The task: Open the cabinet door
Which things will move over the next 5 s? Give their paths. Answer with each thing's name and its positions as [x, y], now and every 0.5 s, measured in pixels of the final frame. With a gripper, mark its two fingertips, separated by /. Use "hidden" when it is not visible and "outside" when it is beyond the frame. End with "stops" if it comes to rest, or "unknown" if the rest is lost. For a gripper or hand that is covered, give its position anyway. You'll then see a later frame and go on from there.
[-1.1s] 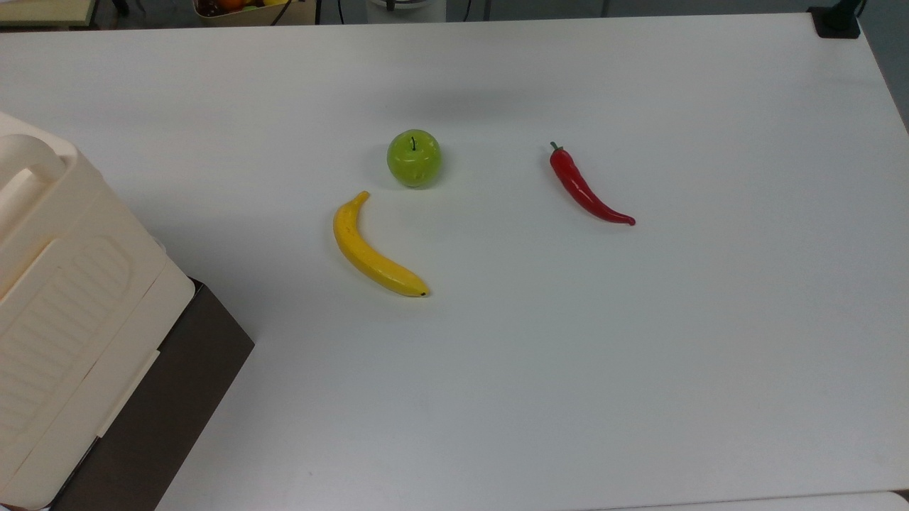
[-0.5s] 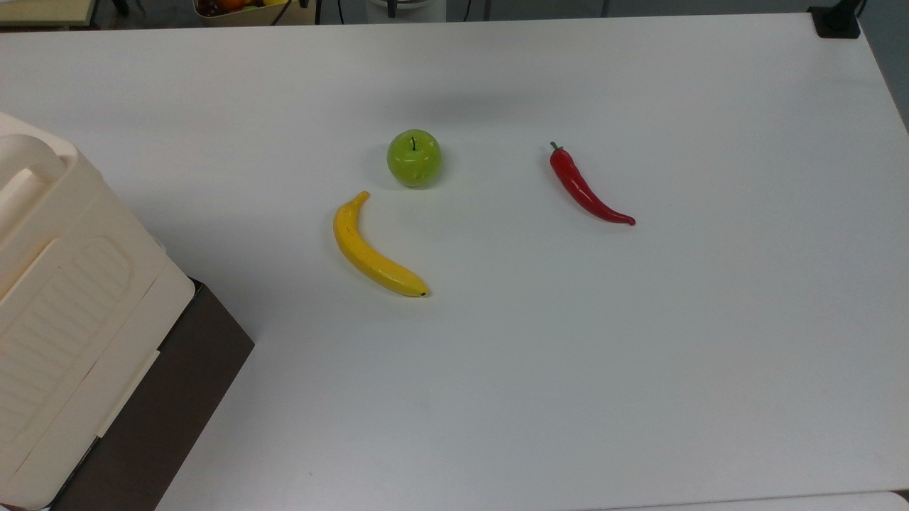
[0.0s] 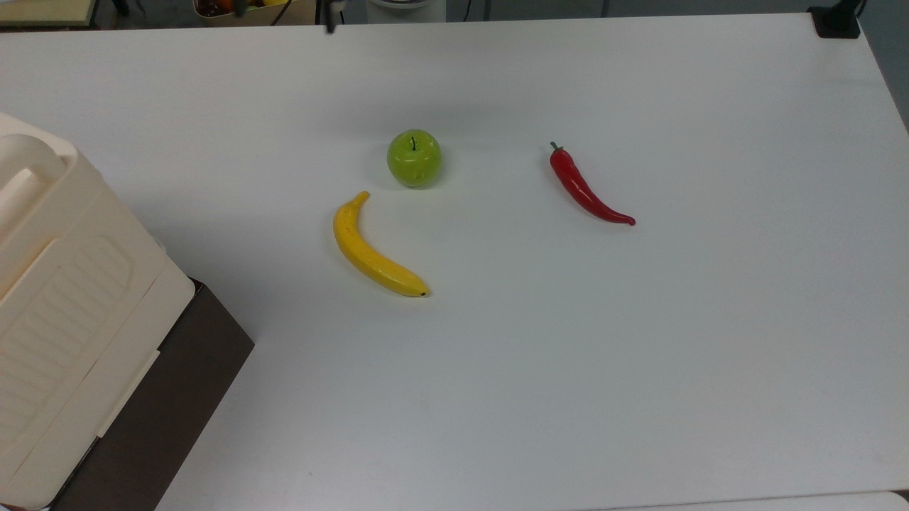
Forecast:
gripper: [245, 17]/[327, 32] [140, 71]/[219, 98] [96, 134]/[173, 167] [77, 166]/[144, 202] [80, 177]/[135, 207] [91, 188]/[142, 215] [107, 204]/[132, 217] [109, 206]/[122, 213] [112, 203]/[124, 210] [124, 186]/[139, 194] [141, 150]/[202, 182]

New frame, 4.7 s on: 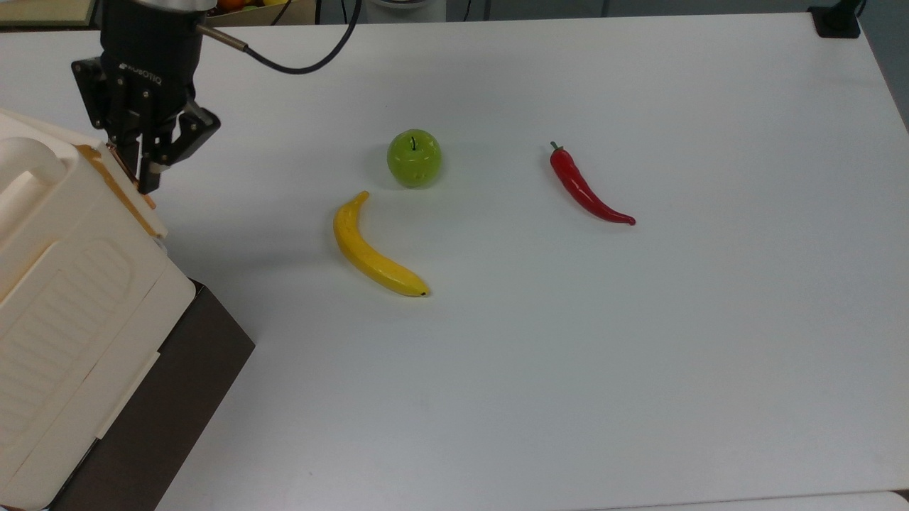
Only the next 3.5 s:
cream plastic cabinet door: [28, 152] [34, 144] [38, 137] [39, 134] [42, 125] [45, 103] [42, 75] [27, 55]
gripper: [128, 180]/[149, 191] [145, 125]/[222, 164] [113, 51]/[197, 93] [62, 83]/[150, 123] [71, 123]/[154, 164] [79, 84]/[161, 123] [87, 31]/[174, 62] [170, 43]/[255, 64]

